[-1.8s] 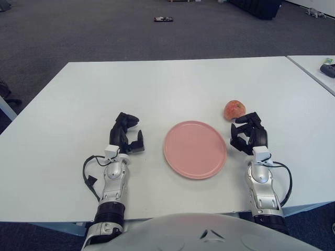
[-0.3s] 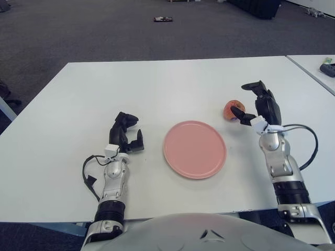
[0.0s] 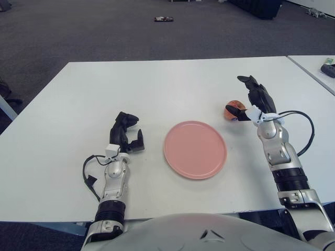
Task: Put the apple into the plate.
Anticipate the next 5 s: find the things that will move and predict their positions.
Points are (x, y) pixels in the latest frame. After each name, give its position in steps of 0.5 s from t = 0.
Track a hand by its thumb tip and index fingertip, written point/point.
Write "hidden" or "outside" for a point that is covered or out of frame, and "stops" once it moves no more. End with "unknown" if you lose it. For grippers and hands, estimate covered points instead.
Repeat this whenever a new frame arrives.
red apple: (234, 110) (234, 110) (234, 110) (234, 110) (234, 109) (235, 109) (236, 109) (237, 109) (239, 108) (241, 106) (242, 102)
right robot hand: (226, 106)/(238, 77) (222, 109)/(232, 77) (218, 112)/(228, 81) (220, 114)/(226, 86) (221, 116)/(225, 92) (221, 116)/(224, 97) (223, 115)/(225, 100) (226, 115)/(228, 103) (227, 115)/(230, 102) (230, 113)/(233, 98) (231, 109)/(235, 92)

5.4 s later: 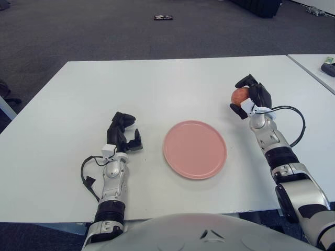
red apple: (242, 98) (240, 94) (228, 104) (216, 115) (204, 125) (206, 133) (200, 140) (194, 140) (189, 138) (185, 138) (186, 137)
right robot hand: (230, 105)/(236, 86) (228, 101)/(233, 82) (220, 115)/(218, 94) (211, 128)/(203, 106) (203, 142)/(188, 118) (206, 150)/(189, 129) (205, 155)/(183, 128) (203, 156)/(179, 121) (202, 156)/(176, 114) (199, 148)/(179, 103) (215, 120)/(205, 98)

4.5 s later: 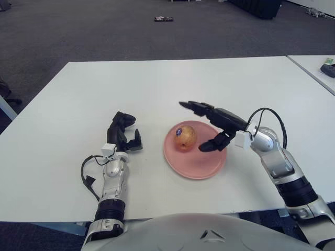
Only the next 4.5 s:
right robot hand: (199, 148)/(179, 103) (215, 120)/(205, 98) (229, 106)/(227, 100) (228, 114)/(230, 109) (227, 121)/(230, 116) (227, 126)/(229, 123) (227, 125)/(230, 123) (231, 127)/(232, 125) stops

